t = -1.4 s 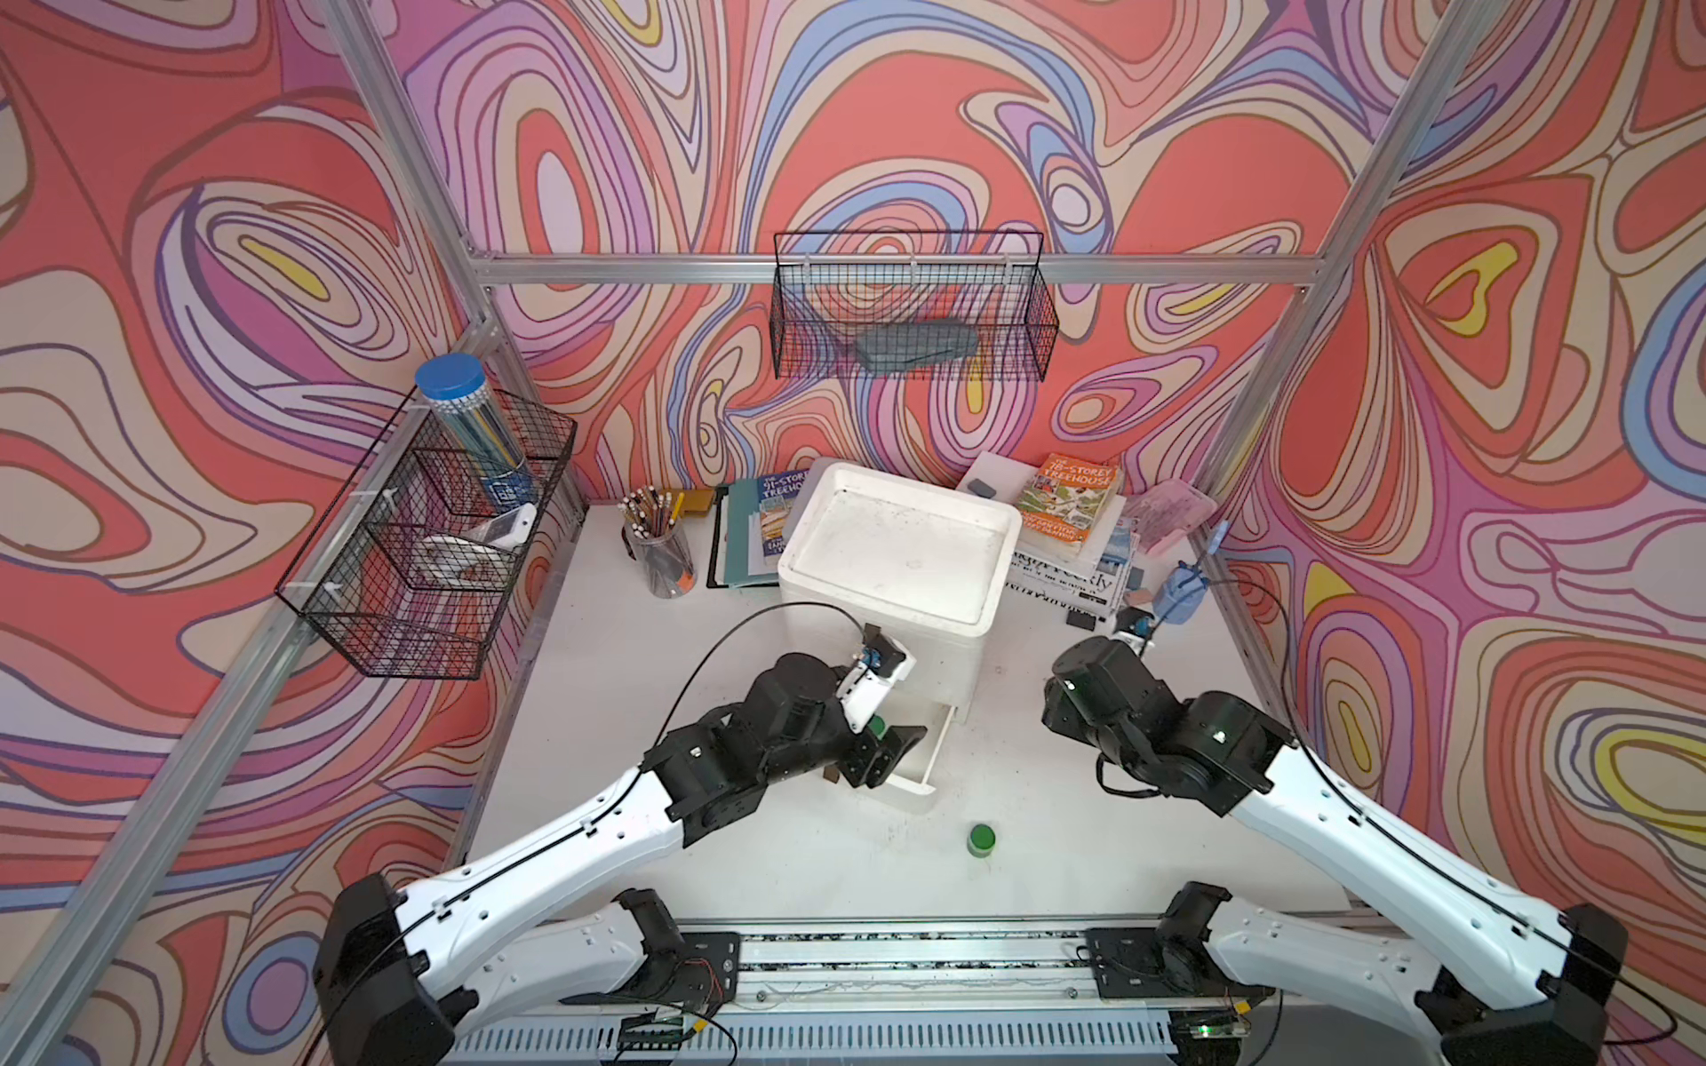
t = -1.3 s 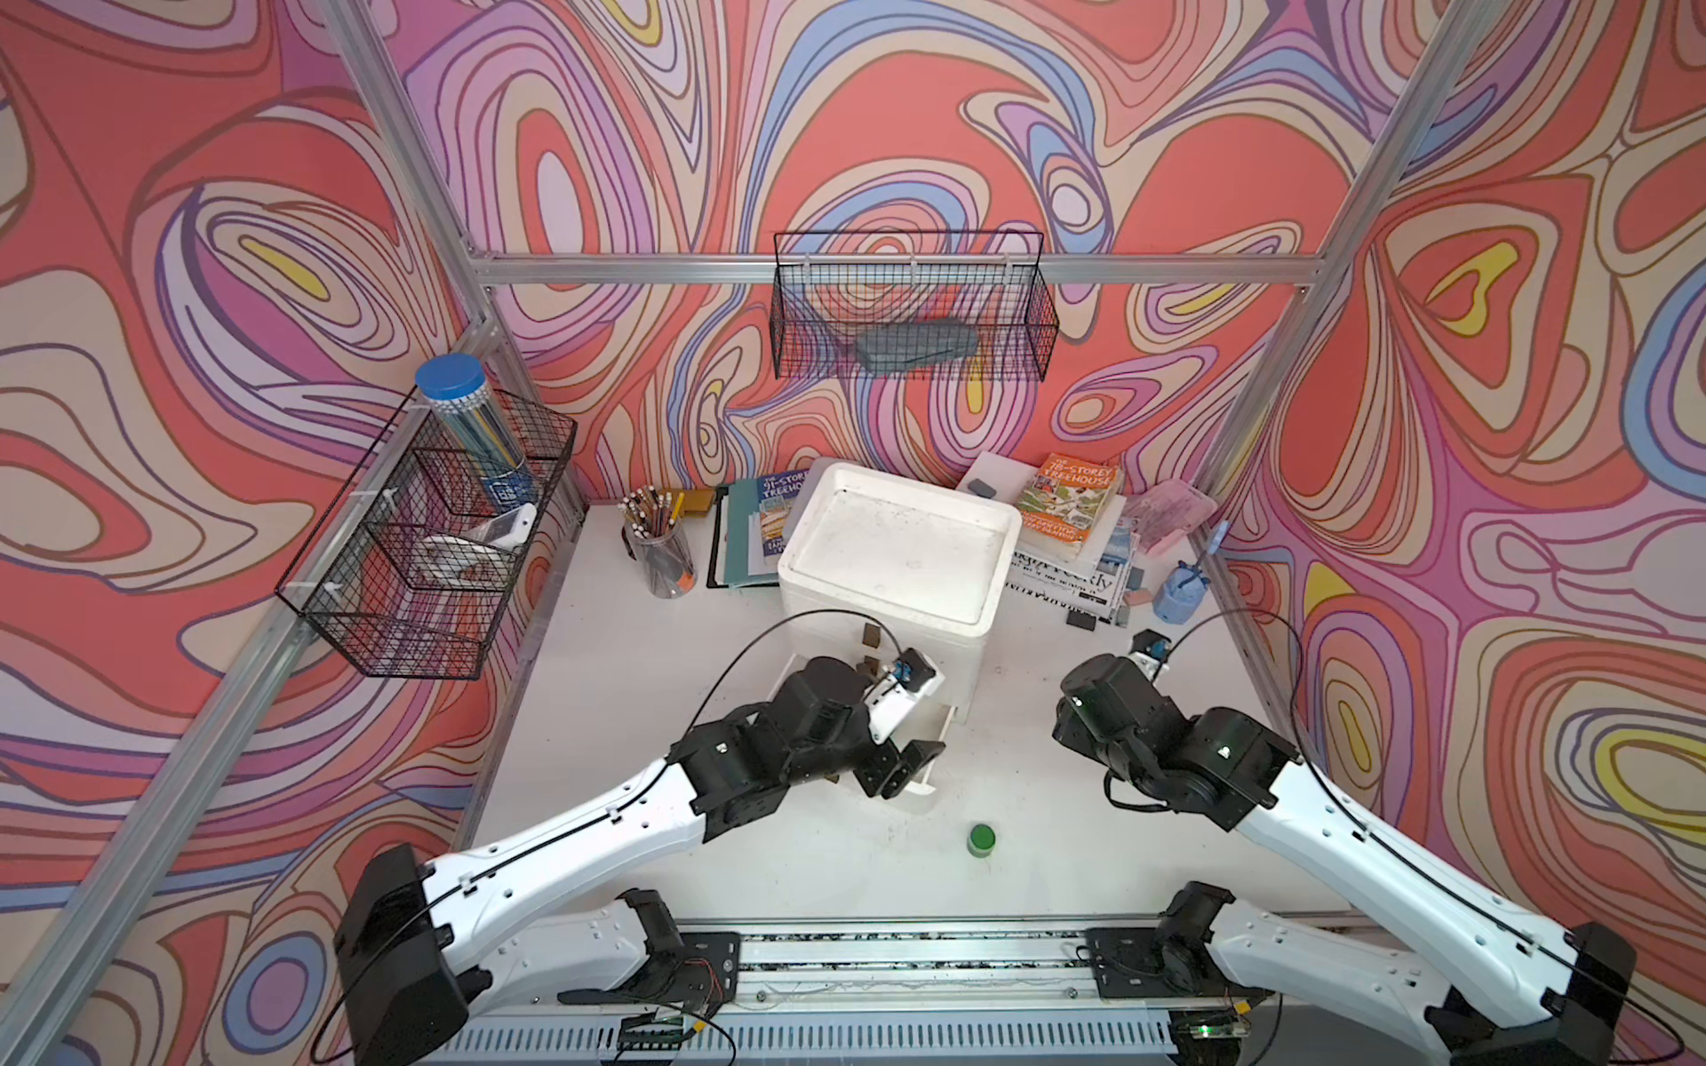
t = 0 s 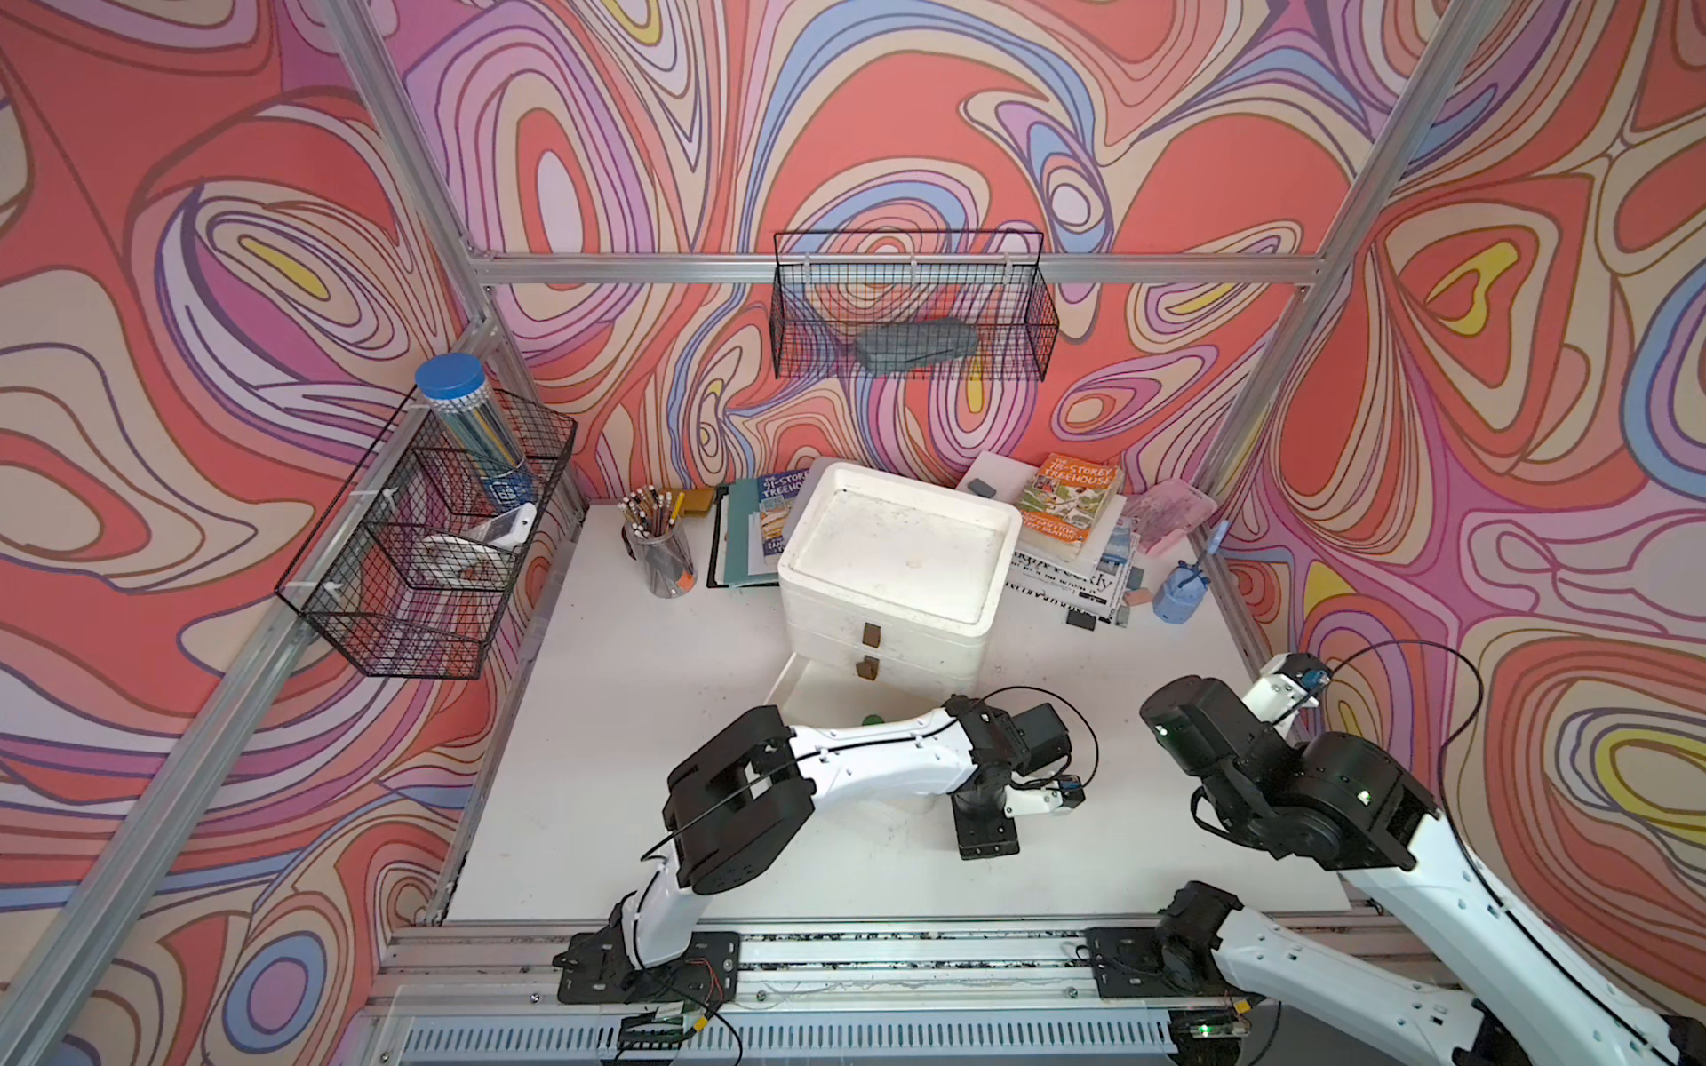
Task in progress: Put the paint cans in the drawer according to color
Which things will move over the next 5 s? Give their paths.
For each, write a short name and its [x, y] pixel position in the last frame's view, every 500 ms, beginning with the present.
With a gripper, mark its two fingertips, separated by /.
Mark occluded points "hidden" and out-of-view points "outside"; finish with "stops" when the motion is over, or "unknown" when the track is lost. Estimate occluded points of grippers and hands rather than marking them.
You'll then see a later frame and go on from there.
green paint can: [872, 728] [872, 728] hidden [872, 728] [882, 725] [896, 725] [898, 725] [898, 725] [898, 716] [909, 710] [912, 709]
white drawer with brown handle: [861, 725] [861, 725] [861, 725] [861, 725] [869, 725] [880, 725] [882, 725] [882, 725] [885, 718] [898, 710] [901, 709]
robot's left gripper: [983, 806]/[992, 858] [982, 827]/[986, 861] [980, 813]/[983, 836] [847, 710]/[860, 726] [822, 698]/[836, 712] [841, 713]/[848, 730] [839, 694]/[850, 731] [826, 695]/[835, 714] [846, 784]/[855, 796] [861, 781]/[876, 799] [879, 781]/[891, 797]
robot's right gripper: [1183, 700]/[1221, 731] [1177, 698]/[1215, 728] [1168, 692]/[1206, 721] [1150, 683]/[1189, 710] [1156, 687]/[1195, 715] [1156, 693]/[1195, 720] [1159, 694]/[1198, 721] [1066, 676]/[1106, 689] [958, 617]/[1003, 609] [986, 514]/[1042, 524] [981, 514]/[1020, 520]

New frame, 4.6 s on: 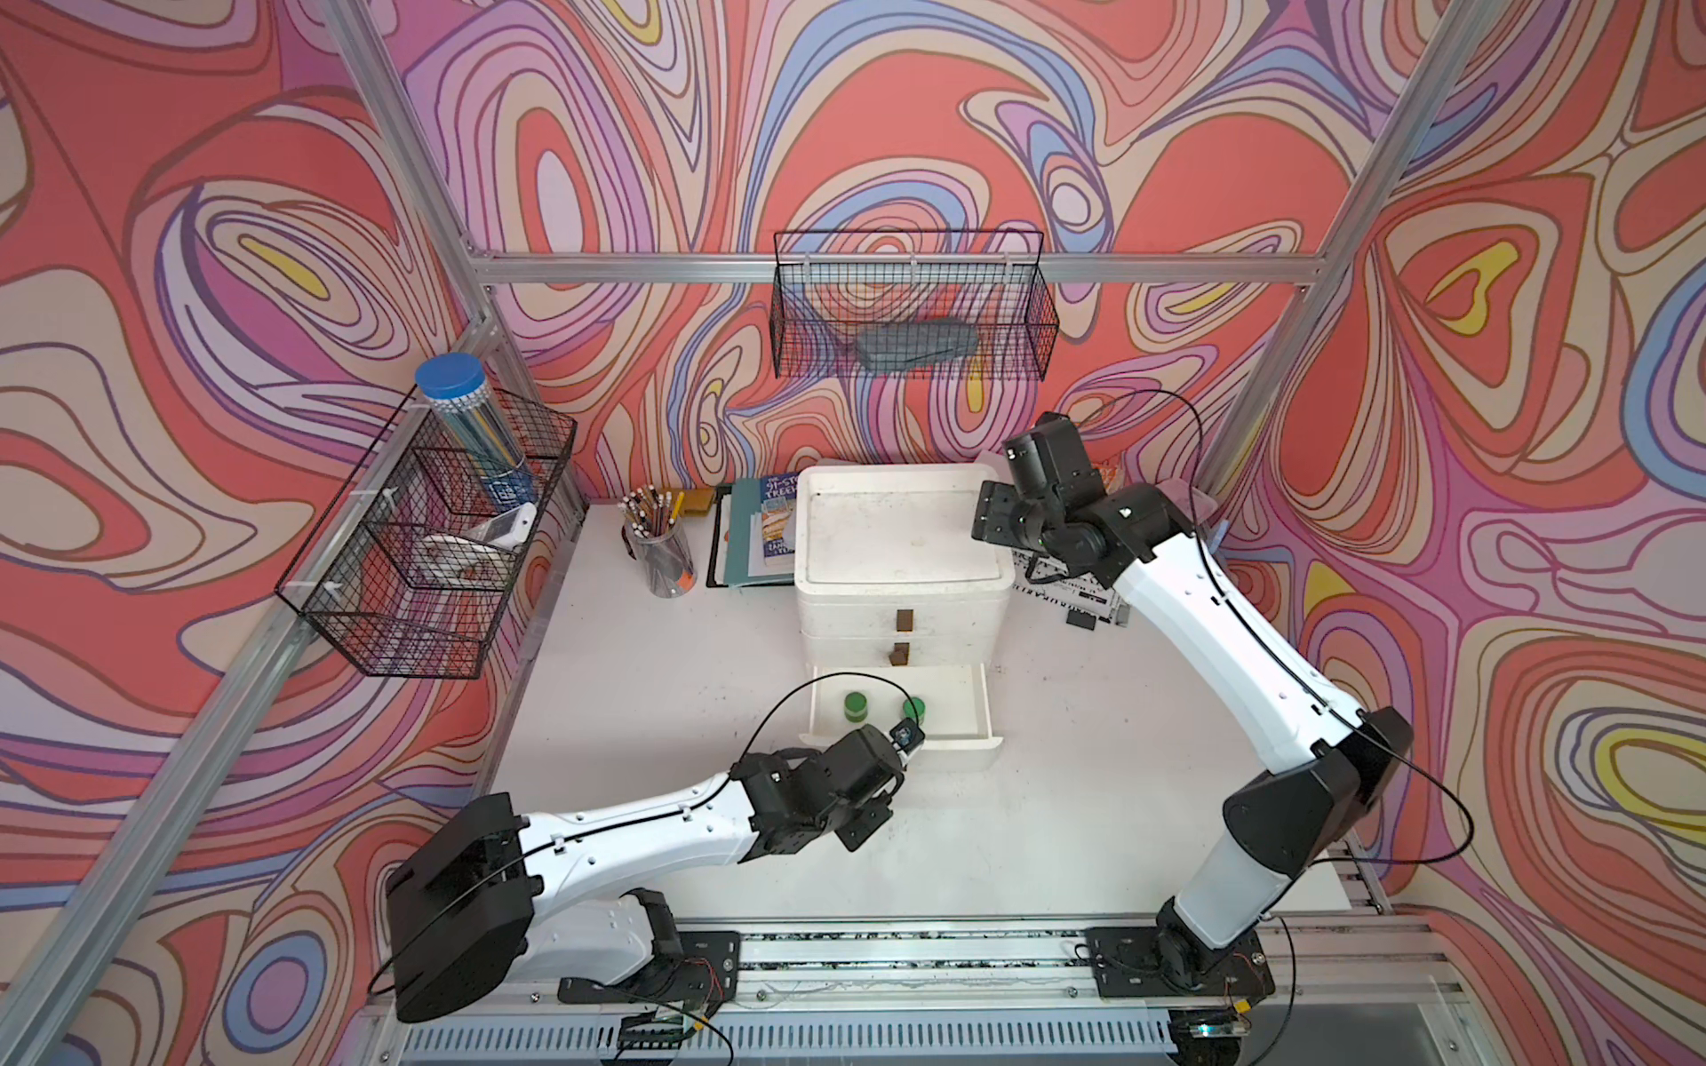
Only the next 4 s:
white drawer with brown handle: [901, 709] [901, 709] [901, 693] [901, 671] stops
robot's left gripper: [866, 778]/[881, 797] [879, 779]/[890, 795] [892, 743]/[904, 758] [893, 699]/[904, 713] [893, 677]/[908, 694] [829, 652]/[885, 682] [621, 675]/[692, 667] [658, 660]/[722, 660] [652, 648]/[717, 645]
robot's right gripper: [983, 509]/[1038, 519] [981, 513]/[1015, 519] [988, 516]/[1001, 518] [989, 517]/[1001, 518] [986, 517]/[1002, 519] [1024, 539]/[1089, 549] [1089, 647]/[1161, 663] [1076, 641]/[1143, 649] [1093, 632]/[1157, 641]

